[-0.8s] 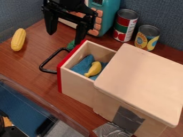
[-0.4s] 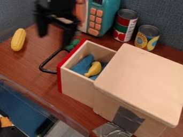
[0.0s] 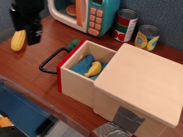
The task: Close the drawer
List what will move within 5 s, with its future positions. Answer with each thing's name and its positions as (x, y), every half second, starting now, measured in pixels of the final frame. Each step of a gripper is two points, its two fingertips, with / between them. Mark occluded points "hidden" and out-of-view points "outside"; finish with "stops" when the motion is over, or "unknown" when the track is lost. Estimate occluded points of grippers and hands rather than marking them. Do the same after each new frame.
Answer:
wooden drawer with red front: (88, 73) (88, 73) (88, 73) (88, 73) (88, 73) (96, 76) (109, 82) (123, 88) (126, 89) stops
black robot gripper: (21, 30)/(33, 44) (26, 35)/(32, 50) (31, 39)/(30, 55) (36, 44)/(30, 60) (47, 50)/(39, 65) (54, 55)/(45, 71) (67, 60)/(58, 76) (81, 66)/(70, 82) (85, 66)/(74, 83) (59, 43)/(47, 66) (43, 29)/(30, 57)

